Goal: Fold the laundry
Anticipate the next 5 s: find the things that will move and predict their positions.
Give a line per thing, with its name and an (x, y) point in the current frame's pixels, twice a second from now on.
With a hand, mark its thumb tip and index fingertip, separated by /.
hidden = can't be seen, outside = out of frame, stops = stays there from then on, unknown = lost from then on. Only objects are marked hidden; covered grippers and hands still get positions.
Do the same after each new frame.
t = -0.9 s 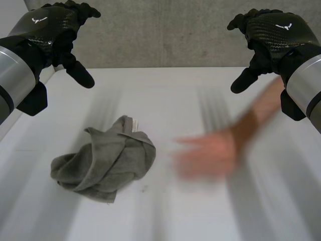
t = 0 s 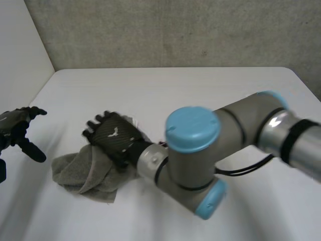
gray towel: (106, 160) (117, 133) (136, 129) (145, 137) (144, 145) (176, 40) (172, 105) (164, 132) (160, 140) stops
left robot hand: (43, 160)/(46, 113) (61, 159)/(68, 108) (95, 171)/(101, 120) (106, 163)/(114, 125) (96, 137)/(108, 118) outside (105, 147)/(115, 127) (85, 159)/(100, 123) (73, 186)/(87, 156) (76, 185)/(90, 158) (78, 171)/(88, 155)
right robot hand: (111, 161)/(85, 134) (124, 95)/(109, 73) (148, 77)/(138, 58) (182, 103)/(173, 86) (219, 138)/(210, 125) outside (218, 150)/(211, 140) (224, 151)/(216, 135) (224, 156)/(219, 143) (224, 158)/(219, 145) (223, 159)/(218, 147)

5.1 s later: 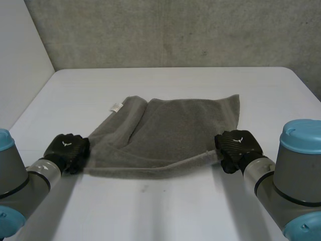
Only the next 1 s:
left robot hand: (79, 168)/(87, 154) (77, 177)/(87, 160) (77, 178)/(88, 160)

